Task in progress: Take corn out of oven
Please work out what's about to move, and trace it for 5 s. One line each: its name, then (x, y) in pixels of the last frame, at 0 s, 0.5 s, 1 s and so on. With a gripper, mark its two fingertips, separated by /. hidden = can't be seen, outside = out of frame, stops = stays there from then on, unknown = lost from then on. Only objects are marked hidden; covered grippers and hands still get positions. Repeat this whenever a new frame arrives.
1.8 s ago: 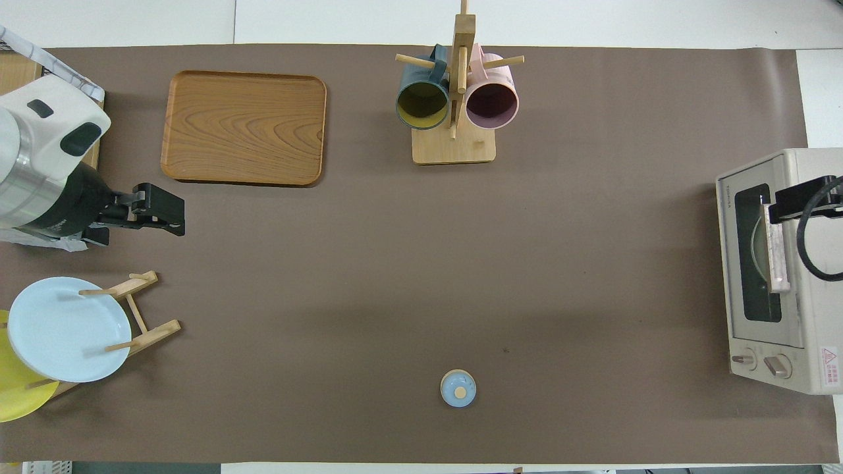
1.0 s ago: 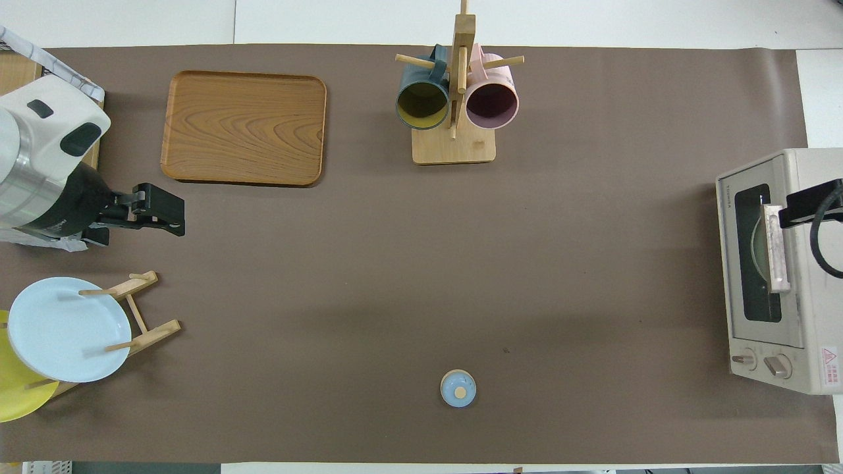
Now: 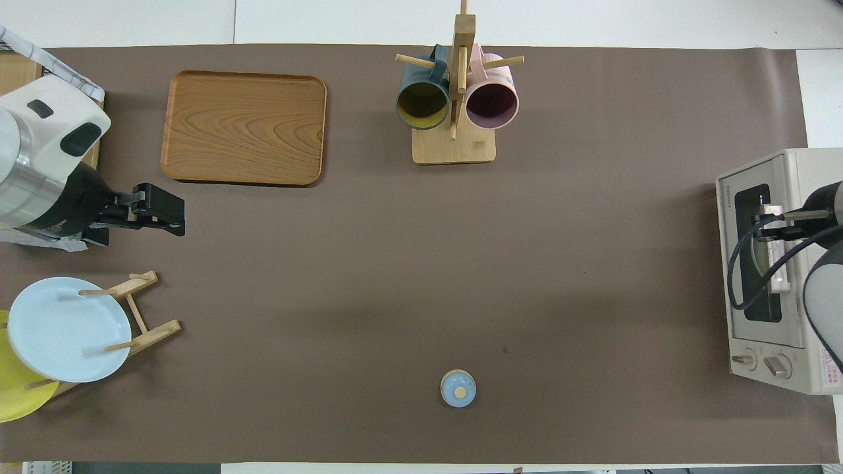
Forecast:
toaster oven door: (757, 252) (757, 252) (757, 252) (757, 252) (757, 252) (757, 252) (755, 252) (734, 252) (709, 254) (691, 256) (683, 258)
robot's right gripper: (766, 233)/(765, 233) (789, 238)/(789, 238) (792, 243)/(791, 243) (786, 247)/(786, 247) (780, 248)/(779, 248) (774, 251)/(774, 251) (774, 251)/(773, 251) (722, 249)/(721, 250) (682, 246)/(681, 246) (644, 239)/(644, 239) (634, 241)/(633, 241)

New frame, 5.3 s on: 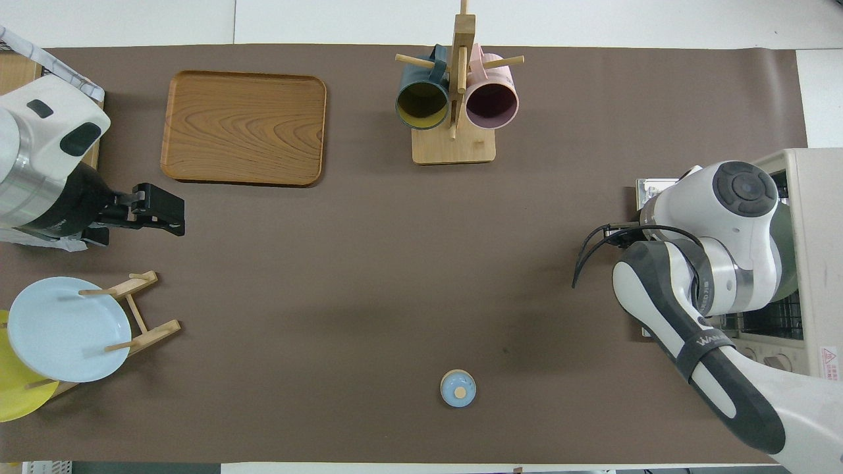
pale green plate: (772, 252) hidden hidden hidden hidden hidden hidden hidden (744, 246) hidden hidden
robot's right gripper: (623, 242)/(623, 242) (633, 236)/(627, 236) (714, 237)/(673, 241) (719, 238)/(697, 239) (697, 240)/(680, 241) (697, 241)/(680, 242) (708, 238)/(682, 241) (711, 243)/(688, 246) (701, 248)/(686, 250) (688, 250)/(685, 251) (633, 250)/(631, 250)

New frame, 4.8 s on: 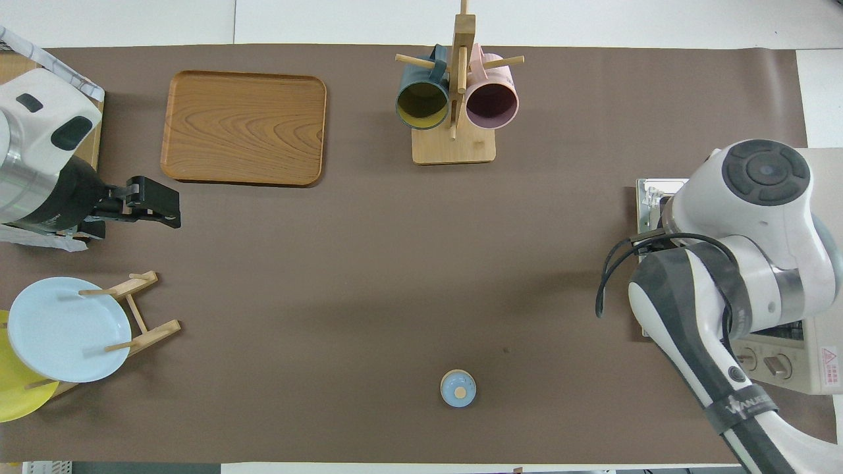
pale green plate: hidden (599, 258) (545, 265) (497, 273) (465, 278) (456, 279) stops
yellow corn cob: hidden (610, 257) (556, 266) (510, 275) (481, 281) (456, 283) hidden (458, 282) stops
robot's left gripper: (169, 216)/(98, 227) (168, 210)/(97, 221) (169, 208)/(98, 220) (169, 208)/(98, 219) (170, 205)/(100, 216) (170, 202)/(100, 213) (207, 207)/(140, 215) (273, 226)/(210, 227) (321, 238)/(261, 238) (428, 261)/(374, 262) (481, 276)/(432, 279)
robot's right gripper: (662, 247)/(660, 247) (594, 255)/(593, 255) (493, 269)/(492, 269) (446, 273)/(445, 273) (421, 278)/(419, 278) (415, 272)/(390, 271) (482, 256)/(462, 256) (567, 257)/(566, 257) (602, 256)/(602, 256) (626, 252)/(626, 252) (632, 254)/(631, 254)

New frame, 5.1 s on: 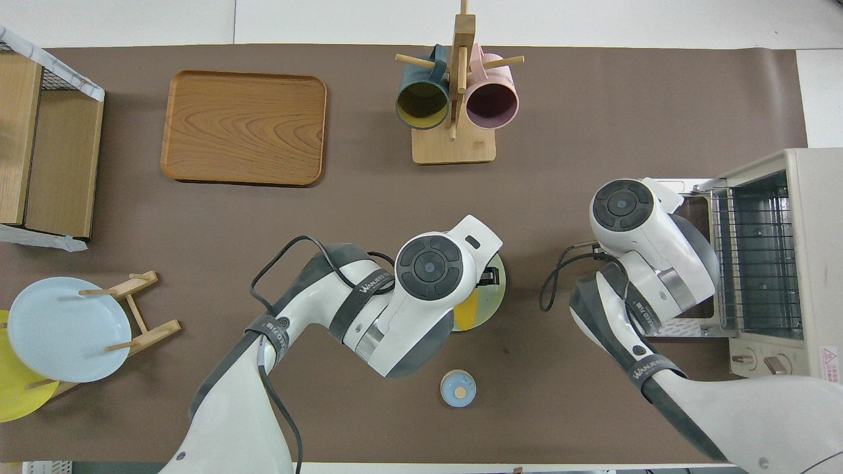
toaster oven door: (682, 258) hidden (756, 252) stops
yellow corn cob: (462, 282) (463, 282) (464, 282) (464, 282) (461, 278) (422, 255) (332, 202) (258, 146) (244, 117) (244, 107) (246, 108)
robot's left gripper: (480, 273)/(431, 276) (485, 272)/(438, 274) (484, 271)/(437, 274) (481, 272)/(438, 275) (472, 271)/(446, 273) (452, 252)/(424, 256) (338, 185)/(308, 191) (259, 137)/(230, 143) (256, 106)/(230, 111) stops
robot's right gripper: (634, 254)/(633, 254) (671, 249)/(671, 249) (768, 245)/(768, 245) (775, 255)/(774, 255) (775, 246)/(773, 247) (786, 232)/(757, 234) (811, 219)/(743, 224) (796, 217)/(724, 221) (805, 221)/(732, 224) (813, 213)/(741, 214) (814, 213)/(742, 214)

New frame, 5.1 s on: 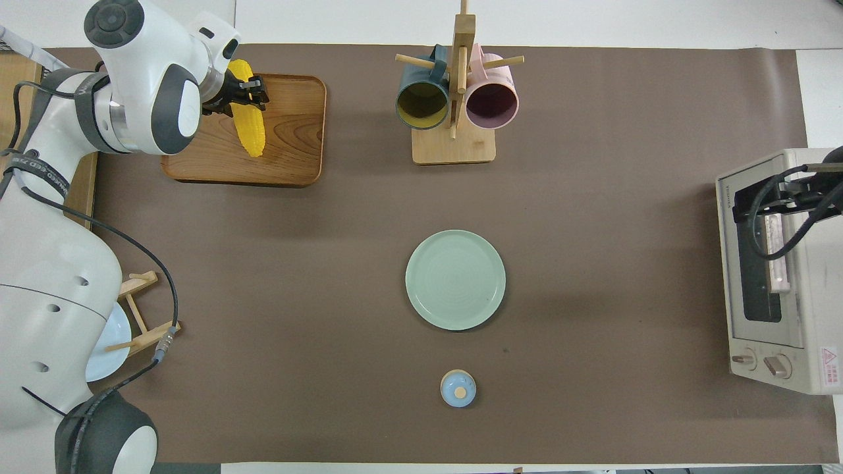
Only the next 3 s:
robot's left gripper: (257, 99)/(229, 106) (261, 98)/(215, 108) (219, 125)/(160, 135) (179, 185)/(108, 195) (173, 227)/(100, 238) (187, 234)/(115, 245) (188, 238)/(116, 248)

